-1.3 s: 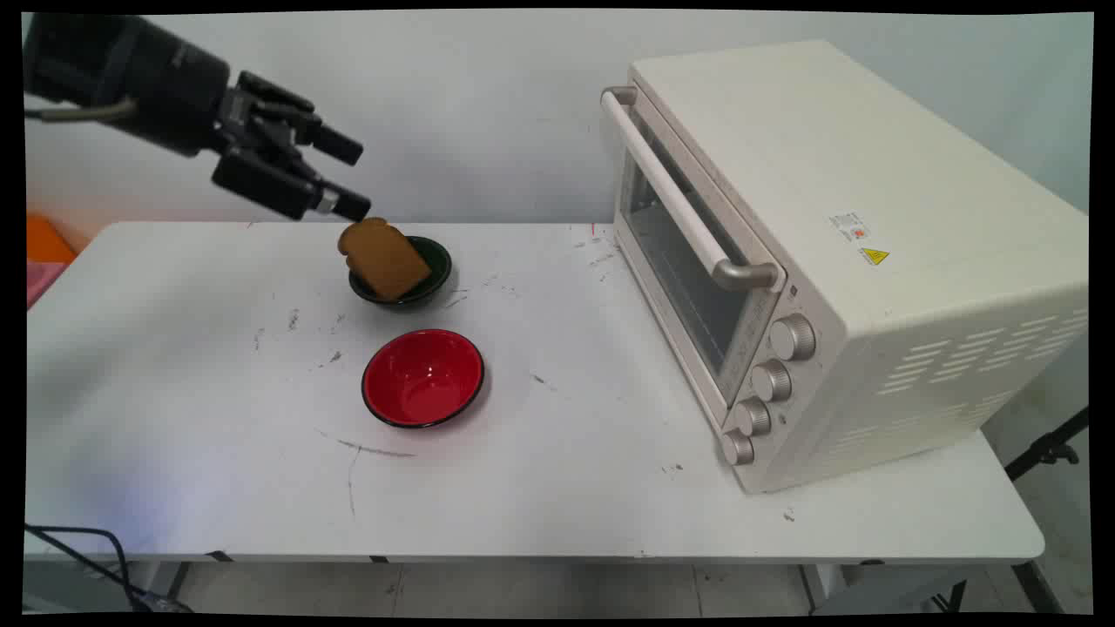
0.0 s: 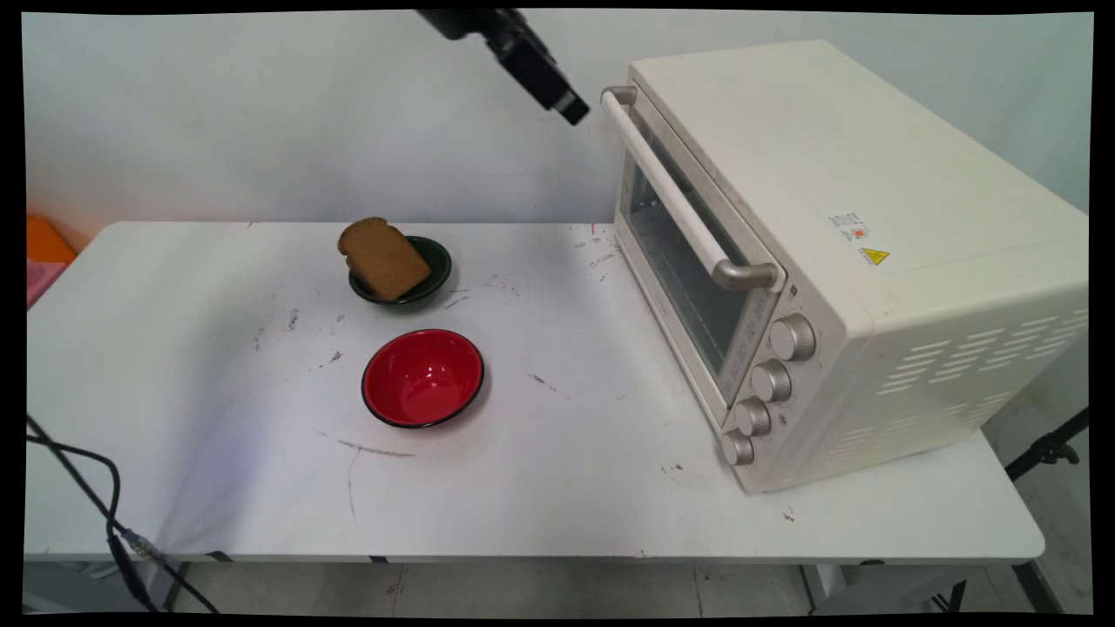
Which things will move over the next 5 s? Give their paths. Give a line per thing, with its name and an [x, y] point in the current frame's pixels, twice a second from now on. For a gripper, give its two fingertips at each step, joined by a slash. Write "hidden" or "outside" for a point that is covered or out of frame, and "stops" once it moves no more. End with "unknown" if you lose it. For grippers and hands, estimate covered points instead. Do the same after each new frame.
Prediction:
toaster oven door: [688, 247] [688, 247] [688, 247] [688, 247] [688, 247] [684, 248] [670, 252] [654, 260] [636, 273] [618, 285] [605, 294]
black robot gripper: [580, 115]/[575, 118] [621, 130]/[616, 134] [662, 146]/[657, 149] [672, 154]/[666, 153] [676, 162]/[669, 158] [673, 175]/[666, 170] [651, 184]/[644, 179] [618, 197]/[611, 191] [586, 222]/[581, 215] [553, 246]/[550, 239] [530, 265]/[528, 256]

